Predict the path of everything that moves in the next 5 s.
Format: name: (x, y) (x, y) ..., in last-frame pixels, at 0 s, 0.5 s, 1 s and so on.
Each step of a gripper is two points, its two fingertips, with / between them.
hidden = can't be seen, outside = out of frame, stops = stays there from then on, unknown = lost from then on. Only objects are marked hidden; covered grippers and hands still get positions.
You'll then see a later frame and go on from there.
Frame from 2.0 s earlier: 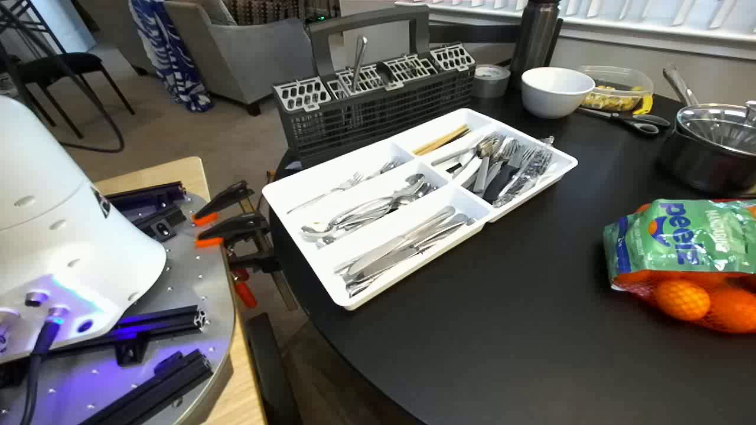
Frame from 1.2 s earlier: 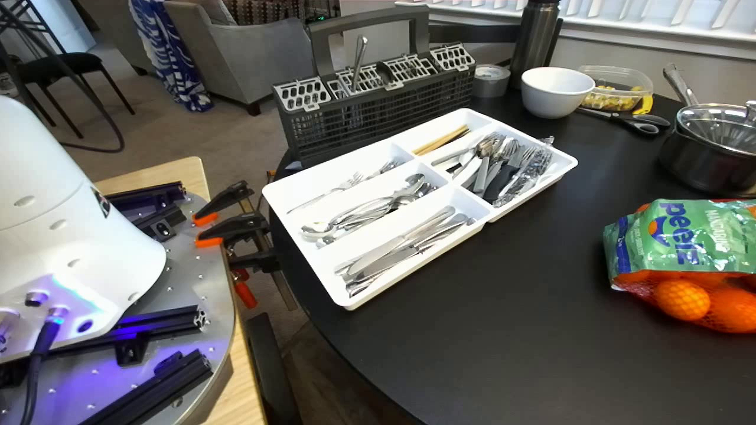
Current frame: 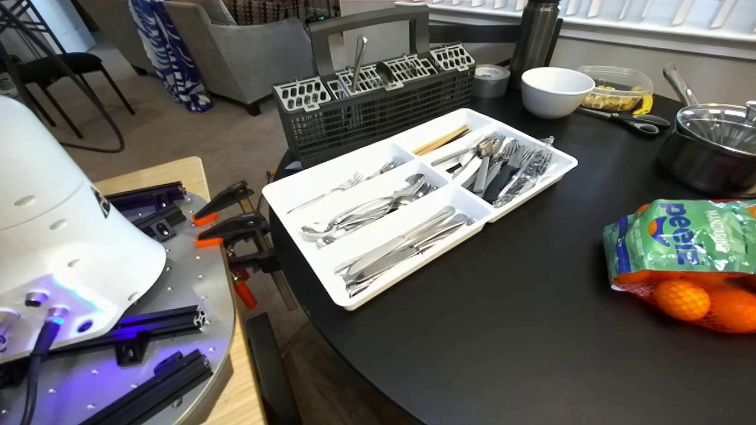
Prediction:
gripper: outside outside outside outside outside outside outside outside (339, 40)/(375, 23) (345, 46)/(378, 29) (352, 59)/(376, 49)

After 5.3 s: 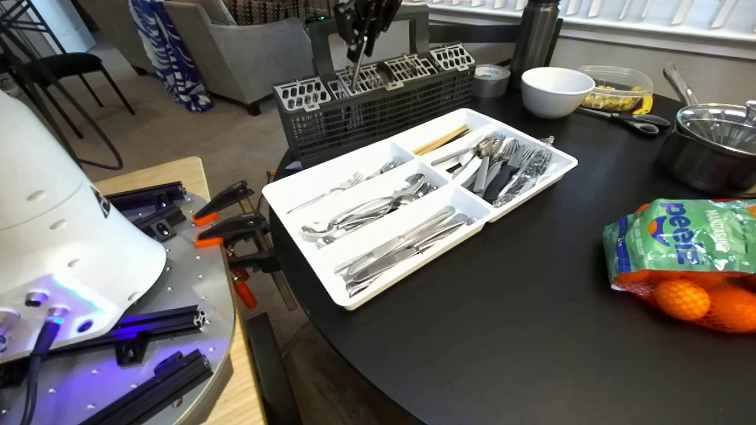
silver table knife: (354, 85) (351, 71) (347, 58) (347, 54) (352, 73) (356, 85) stops
silver spoon: (389, 94) (387, 81) (386, 67) (386, 60) (387, 69) (385, 77) stops
gripper: (352, 61)/(365, 56) (352, 62)/(356, 60) (345, 49)/(348, 47) (337, 26)/(340, 24) (354, 37)/(358, 35) (362, 31)/(367, 28) (350, 28)/(373, 17) (337, 27)/(375, 16) (355, 50)/(389, 40) (357, 55)/(385, 42) (361, 59)/(389, 46)

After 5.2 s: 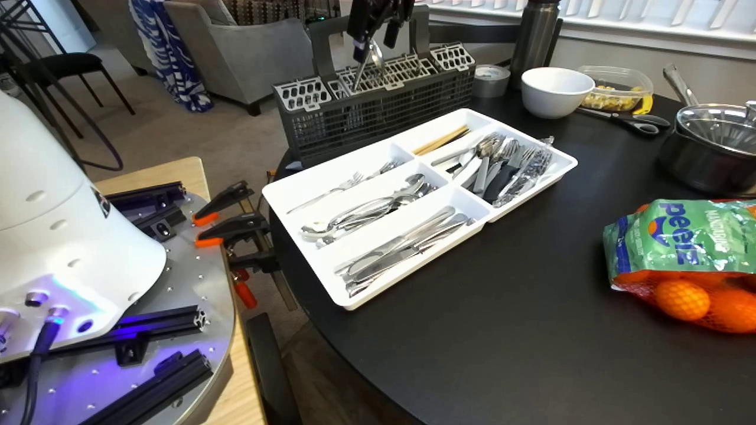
silver table knife: (356, 85) (355, 85) (354, 86) (353, 84) (353, 79) (353, 74) (350, 64) (348, 55) (354, 69) (357, 83) (356, 85)
silver spoon: (384, 77) (384, 77) (385, 78) (386, 77) (388, 74) (390, 71) (388, 63) (387, 56) (392, 68) (389, 81) (386, 80)
gripper: (359, 61)/(387, 48) (363, 66)/(378, 59) (362, 65)/(365, 64) (360, 59)/(363, 58) (348, 34)/(351, 31) (357, 41)/(360, 39) (356, 43)/(359, 41) (347, 22)/(351, 20) (360, 38)/(363, 36) (368, 56)/(372, 54) (355, 49)/(369, 38)

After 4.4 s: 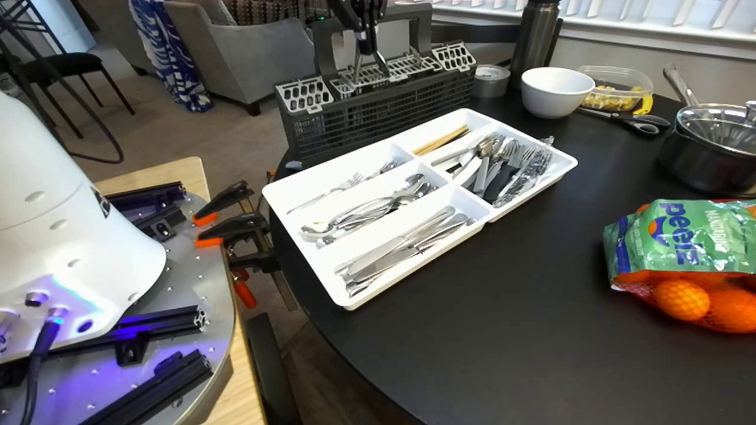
silver table knife: (357, 83) (356, 85) (356, 85) (356, 85) (356, 85) (354, 84) (352, 76) (351, 69) (348, 58) (344, 39) (341, 21)
gripper: (367, 55)/(371, 53) (357, 52)/(370, 42) (354, 45)/(376, 28) (353, 49)/(374, 35) (360, 52)/(369, 46) (362, 51)/(364, 50) (355, 41)/(357, 40) (353, 42)/(356, 40) (348, 30)/(351, 29) (348, 17)/(352, 16) outside

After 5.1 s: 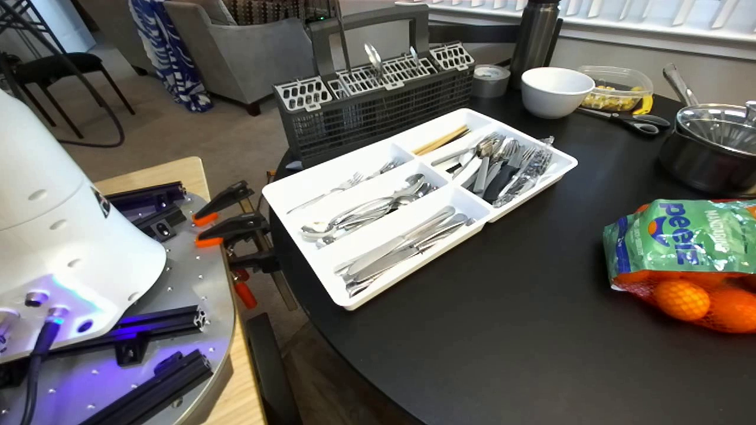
silver table knife: (340, 19) (355, 3) (364, 8) (386, 48) (395, 94) (393, 132) (391, 168) (396, 192) (404, 196) (402, 202) (398, 224)
gripper: outside outside outside outside outside (427, 60)/(431, 62) (427, 92)/(431, 94) (432, 127)/(435, 129) (448, 131)/(451, 133) (443, 144)/(446, 145) (431, 158)/(439, 162)

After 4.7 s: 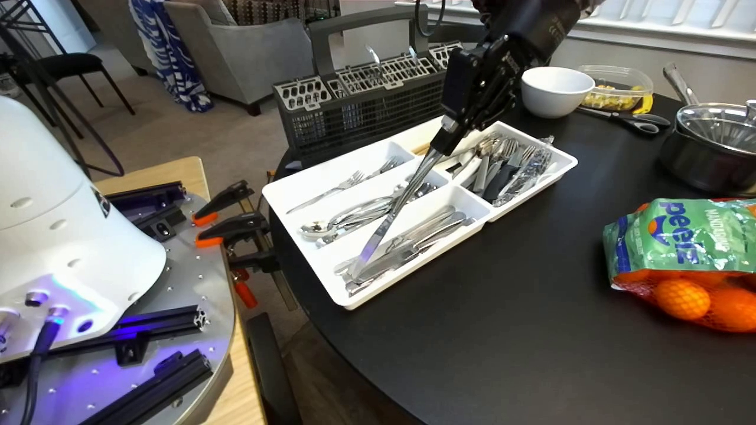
silver table knife: (398, 208) (398, 239) stops
gripper: (438, 153)/(441, 154) (431, 154)/(448, 163) (466, 109)/(500, 126) (437, 8)/(476, 15) outside outside (410, 19)/outside (405, 19)/outside (366, 33)/(412, 3) (351, 42)/(398, 17) (346, 58)/(388, 38)

